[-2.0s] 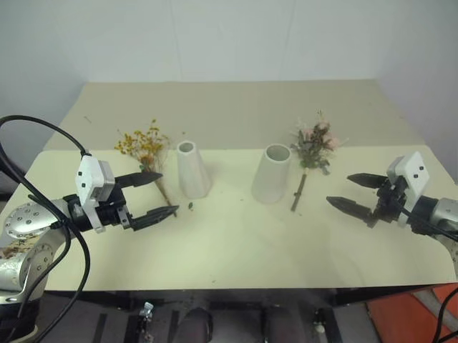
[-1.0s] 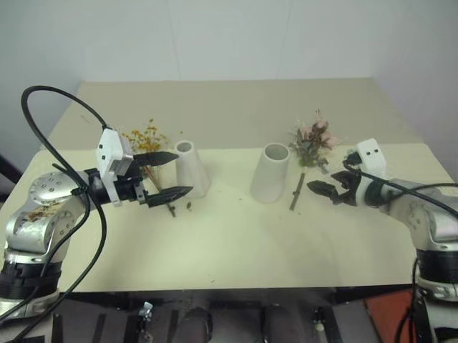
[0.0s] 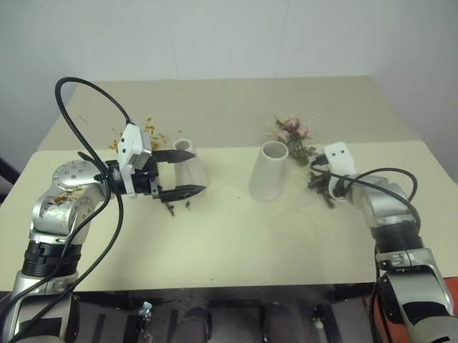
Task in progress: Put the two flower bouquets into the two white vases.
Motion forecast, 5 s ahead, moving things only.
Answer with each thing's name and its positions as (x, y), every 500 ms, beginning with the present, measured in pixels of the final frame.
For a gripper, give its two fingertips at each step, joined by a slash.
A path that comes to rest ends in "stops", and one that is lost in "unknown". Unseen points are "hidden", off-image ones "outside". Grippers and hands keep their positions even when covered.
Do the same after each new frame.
pink rose bouquet: (300, 149) (333, 129) (306, 84) (279, 39) (268, 37) (263, 42) (261, 46) (260, 50) (259, 54) (256, 81) (255, 88)
yellow flower bouquet: (145, 158) (144, 159) (142, 159) (139, 159) (138, 160) (137, 160) stops
left gripper: (196, 155)/(206, 187) (200, 149)/(210, 183) (198, 142)/(209, 175) (197, 135)/(209, 167) (197, 134)/(209, 165) (197, 134)/(209, 165) (196, 134)/(209, 165) (196, 134)/(208, 165) (195, 134)/(208, 164) (195, 134)/(208, 164) (185, 132)/(200, 163)
right gripper: (316, 177)/(310, 181) (343, 163)/(336, 166) (312, 126)/(306, 128) (282, 88)/(275, 90) (269, 93)/(263, 95) (265, 104)/(259, 105) (265, 115)/(258, 117) (264, 121)/(258, 122) (264, 126)/(258, 128) (273, 127)/(249, 136) (290, 137)/(266, 156)

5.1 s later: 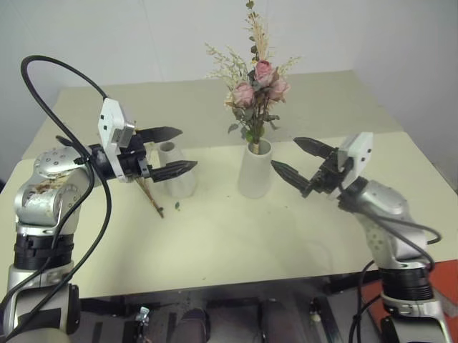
pink rose bouquet: (255, 89) (263, 88) (265, 86) (268, 87) stops
yellow flower bouquet: (134, 161) (140, 157) (140, 156) (143, 155) (146, 153) (133, 110) (125, 45) (146, 40) (166, 35) (174, 43) (180, 53)
left gripper: (182, 131)/(198, 162) (132, 145)/(160, 164) (145, 174)/(157, 177) (151, 178)/(161, 179) (147, 174)/(154, 174) (134, 140)/(139, 142) (134, 91)/(139, 93) (153, 80)/(158, 82) (172, 69)/(177, 71) (179, 78)/(184, 80) (184, 92)/(189, 94)
right gripper: (293, 139)/(271, 161) (286, 142)/(275, 174) (276, 147)/(269, 182) (274, 147)/(268, 183) (273, 147)/(266, 183) (269, 148)/(262, 185) (264, 149)/(257, 183) (265, 148)/(256, 181) (266, 147)/(254, 179) stops

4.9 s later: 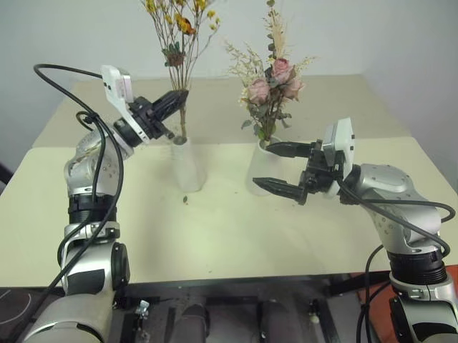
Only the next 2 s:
yellow flower bouquet: (180, 51) (180, 57) (179, 68) (179, 88) (177, 104)
left gripper: (184, 90)/(189, 91) (183, 100)/(188, 102) (180, 107)/(188, 110) (168, 113)/(184, 123) (156, 121)/(179, 136)

